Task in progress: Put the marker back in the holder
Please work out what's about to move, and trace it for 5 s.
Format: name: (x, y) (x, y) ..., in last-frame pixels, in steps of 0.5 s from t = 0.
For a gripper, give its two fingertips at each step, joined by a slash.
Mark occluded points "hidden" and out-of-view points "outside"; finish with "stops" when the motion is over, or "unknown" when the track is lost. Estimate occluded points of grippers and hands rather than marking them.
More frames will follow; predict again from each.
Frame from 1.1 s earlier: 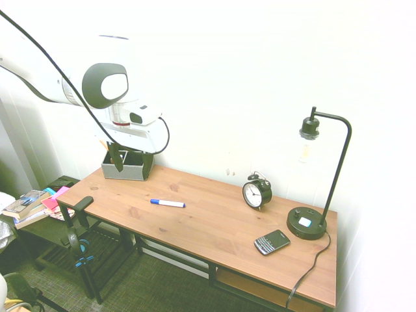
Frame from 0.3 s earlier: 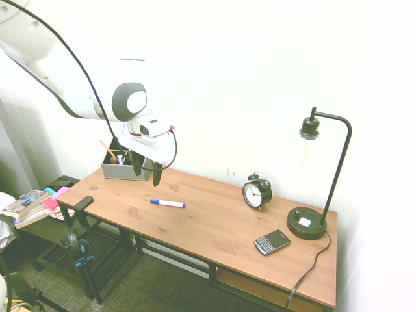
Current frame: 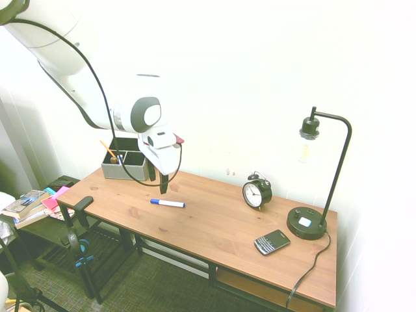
white marker with blue cap: (168, 203) (168, 203) (168, 203) (167, 206) (166, 208) (165, 204) (153, 167) (135, 148) (126, 147) (132, 145) (138, 151)
gripper: (164, 191)/(155, 179) (169, 210)/(169, 195) (173, 213)/(174, 198) (174, 216)/(175, 202) (176, 212)/(177, 204) (176, 208)/(176, 207) (169, 155)/(169, 154) (135, 132)/(134, 132) (128, 136)/(128, 136) (132, 132)/(131, 132) (143, 143)/(143, 143)

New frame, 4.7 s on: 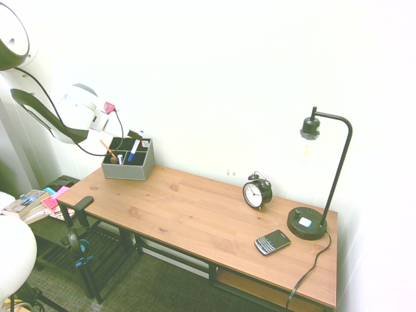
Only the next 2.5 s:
white marker with blue cap: (136, 146) (139, 154) (140, 159) stops
gripper: (139, 136)/(138, 136) (143, 145)/(142, 144) (142, 148)/(140, 146) (123, 146)/(119, 143) (153, 151)/(140, 150) (172, 157)/(149, 158)

